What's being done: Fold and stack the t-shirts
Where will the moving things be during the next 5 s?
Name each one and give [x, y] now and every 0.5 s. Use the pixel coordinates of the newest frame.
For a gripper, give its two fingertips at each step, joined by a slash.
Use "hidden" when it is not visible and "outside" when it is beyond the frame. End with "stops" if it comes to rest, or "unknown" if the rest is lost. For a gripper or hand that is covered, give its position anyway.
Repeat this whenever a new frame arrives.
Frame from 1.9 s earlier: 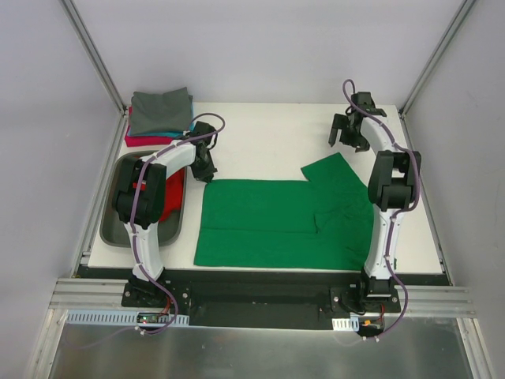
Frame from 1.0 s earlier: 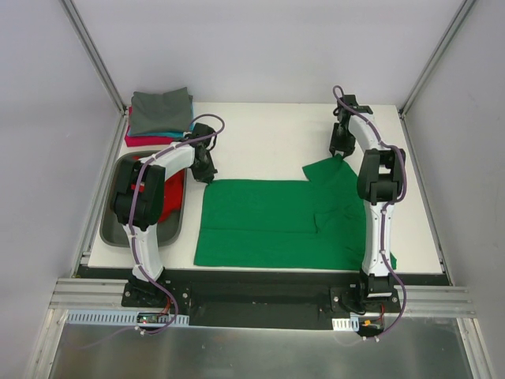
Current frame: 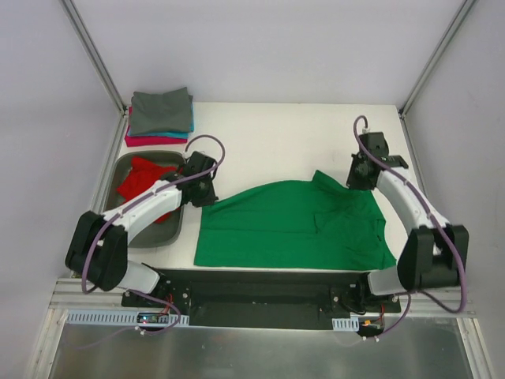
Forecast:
green t-shirt: [295, 226] [295, 236] [295, 238] [295, 238] [295, 238] [295, 238] [295, 239] [294, 239] [293, 233] [282, 205] [275, 192]
robot's left gripper: [212, 201]/[212, 201] [203, 217]/[204, 217] [202, 218]/[203, 218] [202, 225]/[204, 224] [191, 229]/[216, 221] [215, 222]/[240, 215] [220, 225]/[243, 219] [218, 224]/[242, 218] [216, 225]/[241, 218] [227, 238]/[251, 229] [257, 241]/[282, 231]
robot's right gripper: [352, 186]/[352, 186] [364, 207]/[364, 207] [375, 216]/[375, 216] [371, 230]/[373, 230] [355, 226]/[381, 240] [324, 217]/[346, 226] [316, 233]/[337, 241] [324, 234]/[345, 242] [327, 221]/[348, 234] [308, 163]/[327, 173] [267, 134]/[283, 145]

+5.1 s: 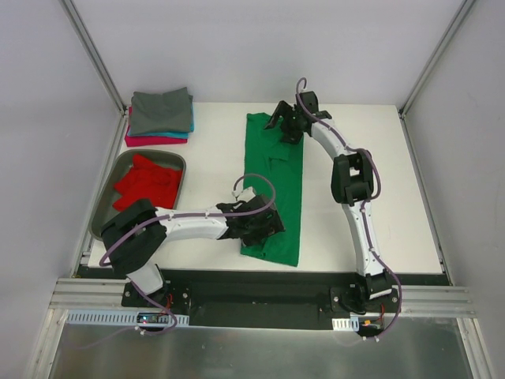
green t-shirt: [273, 189] [273, 189] [273, 189] [273, 189] [273, 190] [274, 190] [274, 191] [274, 191] [274, 192] [273, 198] [269, 204]
robot's left gripper: [259, 242]/[284, 231] [257, 252]/[283, 244] [230, 247]/[256, 242] [224, 249]/[250, 245] [245, 251]/[252, 250] [244, 257]/[250, 256] [247, 260]/[247, 260] [247, 261]/[247, 261] [246, 262]/[247, 262] [243, 269]/[244, 269] [236, 280]/[237, 280]
robot's right gripper: [266, 129]/[282, 140] [267, 124]/[284, 133] [303, 153]/[326, 158] [297, 220]/[310, 231] [299, 231]/[313, 243] [294, 240]/[310, 251] [293, 249]/[309, 257] [292, 258]/[305, 263] [297, 262]/[303, 264] [303, 268]/[303, 268] [300, 280]/[300, 280]

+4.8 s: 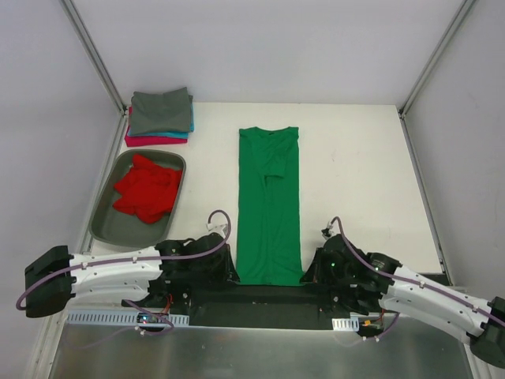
green t-shirt: [269, 207] [269, 197] [270, 186] [270, 181] stops
robot's left gripper: [239, 280]/[239, 280] [241, 253]/[242, 252] [243, 214]/[244, 214] [240, 192]/[241, 192] [242, 184]/[243, 184] [241, 185]/[242, 185] [227, 186]/[252, 183] [206, 210]/[231, 204] [200, 225]/[225, 218] [216, 227]/[238, 219] [234, 224]/[244, 219]
robot's right gripper: [302, 281]/[302, 281] [300, 255]/[300, 255] [305, 217]/[305, 217] [300, 190]/[300, 190] [301, 183]/[301, 183] [299, 183]/[299, 183] [287, 177]/[310, 183] [266, 193]/[288, 194] [258, 155]/[280, 157] [286, 204]/[308, 207] [293, 214]/[314, 222]

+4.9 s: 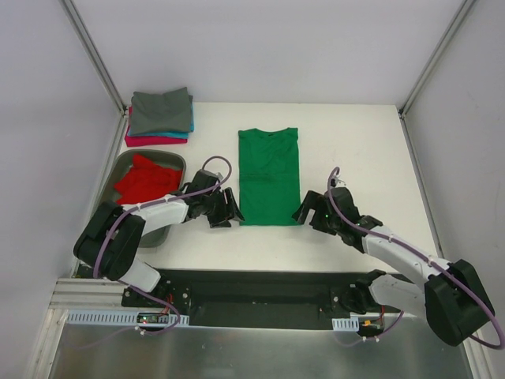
green t-shirt: [270, 178] [270, 178] [270, 178] [270, 179] [268, 192] [268, 218] [269, 220] [270, 216] stops
robot's left gripper: [232, 224]/[244, 219] [243, 226]/[244, 226] [243, 225]/[243, 224] [243, 224]/[244, 224] [237, 234]/[238, 234] [224, 248]/[225, 248] [222, 222]/[222, 222] [233, 197]/[234, 196] [247, 178]/[248, 178] [252, 176]/[253, 176] [243, 173]/[268, 171]
robot's right gripper: [293, 215]/[315, 222] [292, 215]/[312, 224] [291, 214]/[309, 222] [296, 221]/[300, 222] [289, 238]/[289, 238] [279, 270]/[279, 270] [281, 255]/[281, 255] [295, 229]/[295, 229] [307, 210]/[307, 210] [309, 203]/[310, 203] [307, 187]/[326, 196]

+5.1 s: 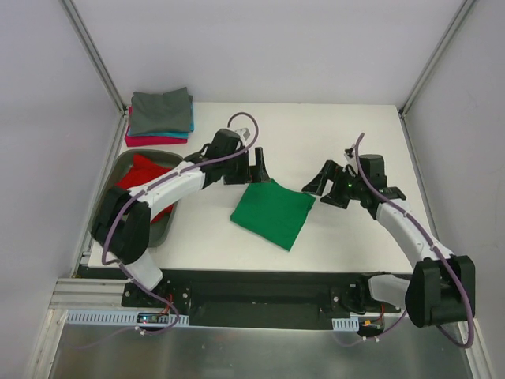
green t-shirt: [272, 213] [272, 213] [270, 212] [271, 216] [271, 216] [271, 216] [270, 214] [267, 211] [262, 205] [245, 181] [226, 149]
robot's left gripper: [247, 181]/[270, 180] [246, 218]/[268, 217] [251, 230]/[273, 230] [234, 213]/[259, 212] [224, 212]/[247, 208] [227, 214]/[247, 211] [243, 212]/[254, 209] [253, 209]/[254, 209] [239, 195]/[240, 196] [224, 169]/[225, 169] [215, 121]/[216, 121]
robot's right gripper: [303, 189]/[320, 198] [285, 197]/[303, 207] [286, 192]/[305, 200] [321, 201]/[344, 209] [320, 216]/[338, 226] [314, 219]/[332, 228] [314, 219]/[332, 228] [316, 219]/[334, 228] [318, 218]/[339, 226] [319, 216]/[340, 223] [324, 212]/[347, 219]

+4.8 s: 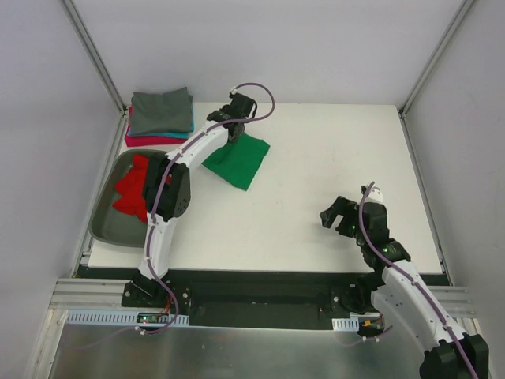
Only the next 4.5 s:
green t-shirt: [236, 159] [206, 129] [184, 108] [173, 100] [165, 97] [165, 105] stops
robot's left gripper: [220, 135]/[220, 136] [192, 101]/[193, 101] [176, 88]/[177, 88] [160, 78]/[161, 79] [150, 77]/[151, 77] [143, 81]/[150, 82] [131, 82]/[157, 85] [162, 92]/[195, 88] [196, 224]/[223, 223] [189, 229]/[215, 225]
robot's right gripper: [322, 213]/[344, 220] [324, 213]/[347, 220] [320, 209]/[343, 216] [329, 204]/[351, 213] [334, 202]/[356, 211] [334, 204]/[356, 214] [335, 205]/[356, 215] [331, 211]/[352, 221] [328, 217]/[349, 226] [336, 218]/[357, 229]

